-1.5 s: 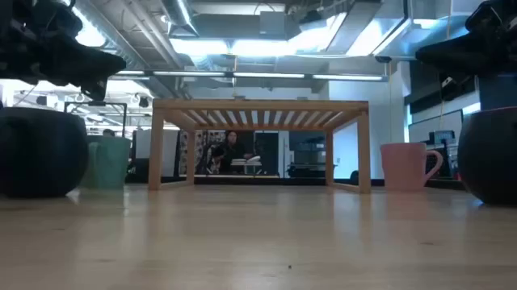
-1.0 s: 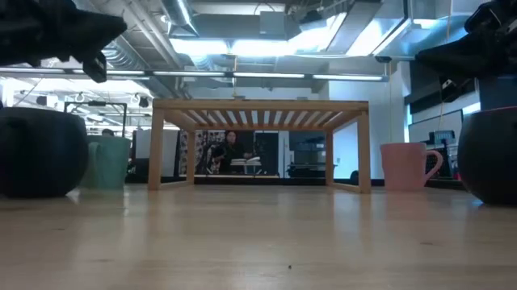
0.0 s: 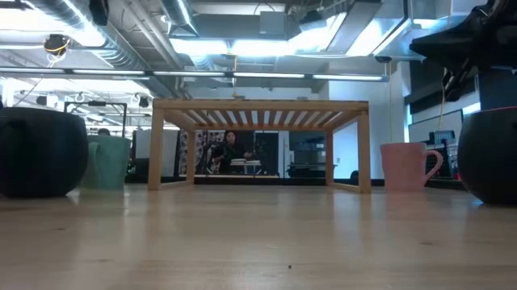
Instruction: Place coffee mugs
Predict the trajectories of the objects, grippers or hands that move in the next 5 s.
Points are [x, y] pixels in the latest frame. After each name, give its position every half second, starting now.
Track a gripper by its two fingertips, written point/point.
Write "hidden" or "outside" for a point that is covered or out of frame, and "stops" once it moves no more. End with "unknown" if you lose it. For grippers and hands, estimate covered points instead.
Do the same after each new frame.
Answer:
black mug: [39, 152] [39, 152] [39, 152] [39, 152] [39, 152] [38, 152] [36, 151] [41, 141] [79, 95] [117, 48] [152, 54]
robot's left gripper: outside [175, 32]/[175, 31] [131, 67]/[137, 56] [74, 70]/[75, 57] [35, 83]/[12, 72] [23, 112]/outside [10, 138]/outside outside [34, 83]/[32, 82] [96, 38]/[94, 37] [143, 41]/[141, 40]
robot's right gripper: [410, 45]/[410, 46] [407, 59]/[406, 60] [407, 63]/[406, 64] [406, 68]/[406, 69] [406, 72]/[406, 73] stops

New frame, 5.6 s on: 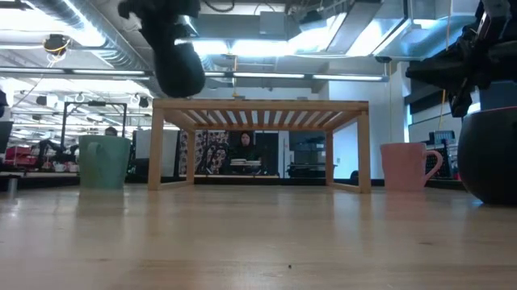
black mug: [179, 71] [187, 83] [194, 86] [196, 88] [199, 89] stops
robot's left gripper: [169, 65]/[168, 65] [180, 79]/[180, 79] [192, 79]/[192, 78] [194, 83]/[194, 82] [197, 83]/[196, 82] [201, 84]/[200, 83] [202, 84]/[201, 82] [210, 61]/[211, 59] [210, 57]/[216, 56] [192, 69]/[198, 67] [196, 79]/[202, 77]

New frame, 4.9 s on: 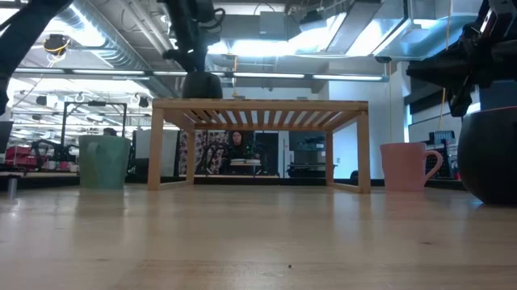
robot's left gripper: [196, 77]/[201, 76] [196, 81]/[202, 80] [196, 89]/[200, 88] [201, 86]/[201, 86] [207, 88]/[207, 88] [208, 88]/[208, 88] [213, 62]/[214, 62] outside outside [165, 5]/outside [167, 23]/[165, 16]
robot's right gripper: [407, 72]/[407, 73] [407, 72]/[406, 73] [407, 72]/[406, 73] [407, 72]/[406, 73] [407, 72]/[406, 73] [407, 72]/[406, 73] [407, 72]/[406, 73] [407, 67]/[407, 69] [388, 49]/[388, 50] [387, 37]/[387, 38] [486, 61]/[500, 70]

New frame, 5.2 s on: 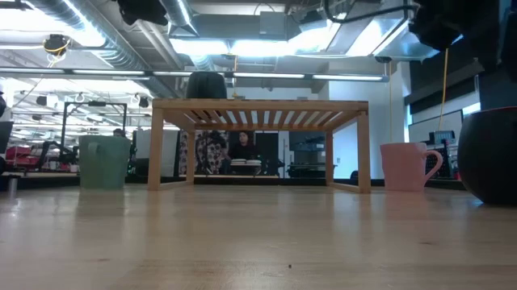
black mug: [509, 156] [509, 156] [507, 156] [485, 157] [466, 155] [454, 148] [441, 141] [423, 148] [414, 157] [414, 158] [409, 158]
robot's right gripper: [498, 68]/outside [515, 110]/outside [511, 142]/outside outside [509, 144]/[515, 143] [490, 99]/[495, 98] [477, 101]/[481, 101] [447, 132]/[453, 129] [429, 125]/[443, 121] [446, 66]/[458, 80] [475, 124]/[476, 132]

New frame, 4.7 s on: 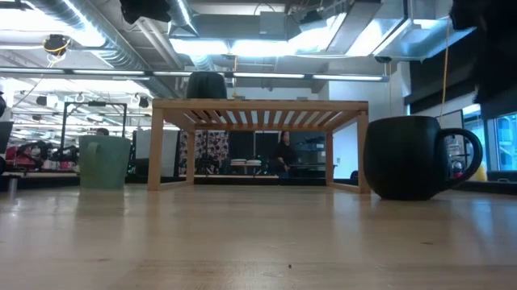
black mug: [414, 158] [406, 158] [397, 159] [391, 158] [372, 148] [305, 98] [260, 56] [249, 51] [251, 69] [252, 88] [249, 91]
robot's left gripper: [170, 19]/[169, 11] [172, 22]/[171, 13] [174, 22]/[174, 15] [174, 23]/[175, 15] [174, 22]/[175, 14] [155, 9]/outside [149, 2]/outside stops
robot's right gripper: [469, 87]/[475, 103] [461, 131]/[462, 137] [450, 132]/[448, 137] [437, 146]/[438, 147] [419, 141]/[420, 142] [337, 71]/[341, 74] [266, 21]/[271, 24] [262, 30]/[266, 32] [263, 53]/[266, 54] [253, 73]/[257, 74] [250, 81]/[253, 82]

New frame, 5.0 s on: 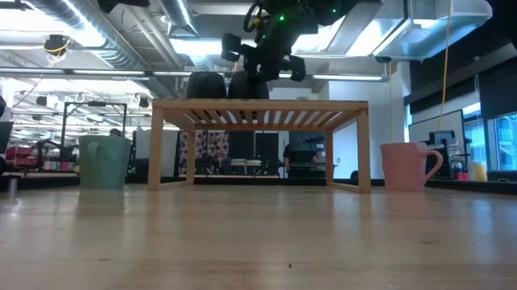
black mug: hidden hidden hidden hidden hidden hidden hidden hidden hidden [0, 47] [88, 34]
robot's left gripper: [150, 4]/outside [150, 4]/outside [150, 4]/outside outside outside outside outside outside outside outside [99, 22]/[99, 21]
robot's right gripper: [250, 81]/[253, 82] [244, 81]/[252, 84] [241, 63]/[259, 69] outside/[248, 16] outside/[283, 16] outside outside outside outside outside outside

